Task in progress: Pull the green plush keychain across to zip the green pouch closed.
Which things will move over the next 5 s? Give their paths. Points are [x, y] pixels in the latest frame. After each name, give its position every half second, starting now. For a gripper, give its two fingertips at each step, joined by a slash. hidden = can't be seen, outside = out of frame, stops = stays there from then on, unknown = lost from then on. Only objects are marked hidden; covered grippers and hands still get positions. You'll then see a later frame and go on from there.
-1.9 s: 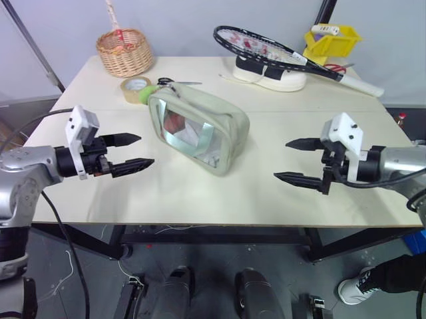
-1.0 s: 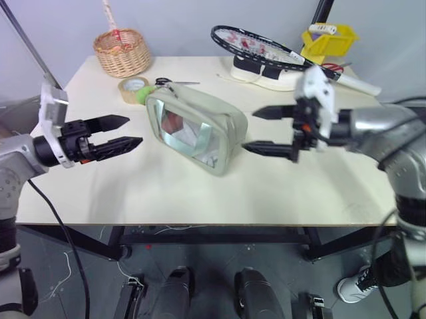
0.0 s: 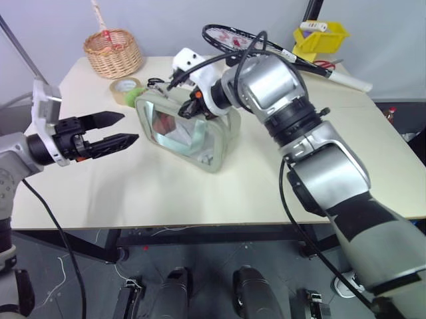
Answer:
green zippered pouch: [188, 126] [198, 146] [206, 141] [210, 144] [211, 149] [212, 152] [213, 152] [213, 150] stops
green plush keychain: [136, 96] [131, 125] [141, 114] [157, 114] [154, 121] [153, 126] [153, 127] stops
left gripper: [125, 116]/[140, 136] [125, 113]/[140, 134] [126, 110]/[140, 132] [129, 112]/[143, 134] [129, 113]/[143, 134] [130, 113]/[144, 135] [131, 114]/[144, 135] [132, 112]/[147, 131] [144, 118]/[150, 126] [148, 123]/[148, 127] [148, 128]/[148, 133]
right gripper: [182, 108]/[178, 115] [206, 118]/[202, 128] [212, 115]/[208, 124] [214, 130]/[210, 140] [216, 134]/[213, 143] [219, 137]/[215, 145] [236, 127]/[233, 151] [257, 130]/[252, 150] [265, 137]/[257, 146] stops

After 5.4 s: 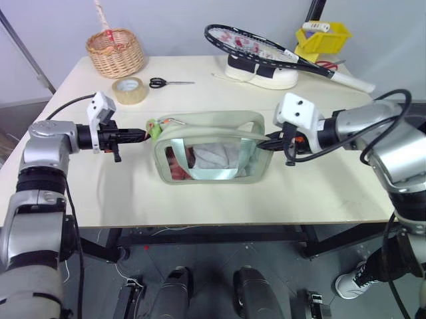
green plush keychain: [154, 130] [153, 129] [151, 131] [171, 114] [192, 115] [202, 117] [202, 115] [201, 115] [200, 116] [204, 112] [225, 101]
left gripper: [148, 132]/[148, 137] [146, 124]/[151, 135] [148, 124]/[150, 133] [167, 107]/[167, 114] [172, 101]/[176, 116] [169, 127]/[172, 137] [171, 136]/[171, 148] [170, 131]/[172, 143] [165, 132]/[171, 138] [167, 131]/[172, 138] [169, 130]/[174, 137]
right gripper: [264, 136]/[256, 146] [264, 137]/[256, 146] [264, 137]/[256, 147] [265, 138]/[256, 147] [265, 139]/[257, 148] [266, 138]/[258, 147] [267, 138]/[259, 146] [266, 138]/[258, 147] [263, 128]/[255, 148] [248, 88]/[238, 123] [241, 89]/[233, 108]

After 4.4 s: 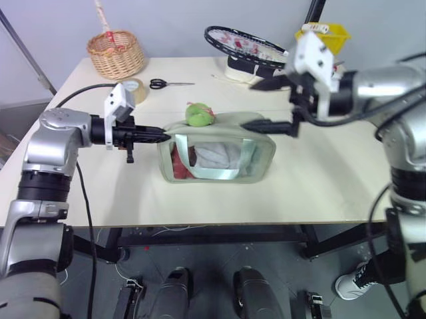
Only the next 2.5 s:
green zippered pouch: [215, 148] [218, 146] [221, 146] [222, 152] [220, 156] [221, 156]
green plush keychain: [200, 114] [220, 103] [257, 102] [307, 144] [291, 171] [292, 170]
right gripper: [249, 88]/[240, 126] [242, 89]/[234, 111] [256, 98]/[249, 106] [302, 139]/[298, 145] [288, 158]/[280, 167] [296, 148]/[282, 161]

